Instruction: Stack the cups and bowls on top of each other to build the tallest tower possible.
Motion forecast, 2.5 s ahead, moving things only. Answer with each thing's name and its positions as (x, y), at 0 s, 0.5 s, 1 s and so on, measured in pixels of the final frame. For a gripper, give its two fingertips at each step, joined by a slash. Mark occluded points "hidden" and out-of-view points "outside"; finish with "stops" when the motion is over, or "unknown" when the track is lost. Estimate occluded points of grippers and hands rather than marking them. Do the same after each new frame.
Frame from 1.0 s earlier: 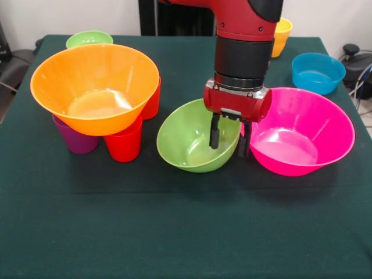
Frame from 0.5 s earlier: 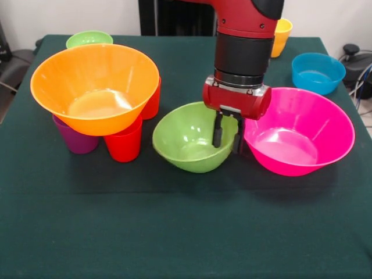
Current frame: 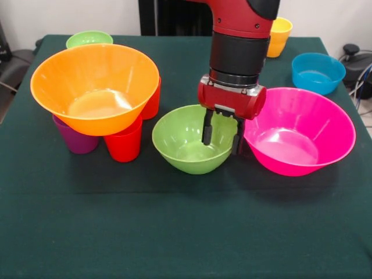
gripper: (235, 153)/(214, 146) (230, 151)/(208, 144) (227, 148)/(205, 140) (226, 150)/(204, 142) (230, 155)/(209, 148) (245, 166)/(223, 159)

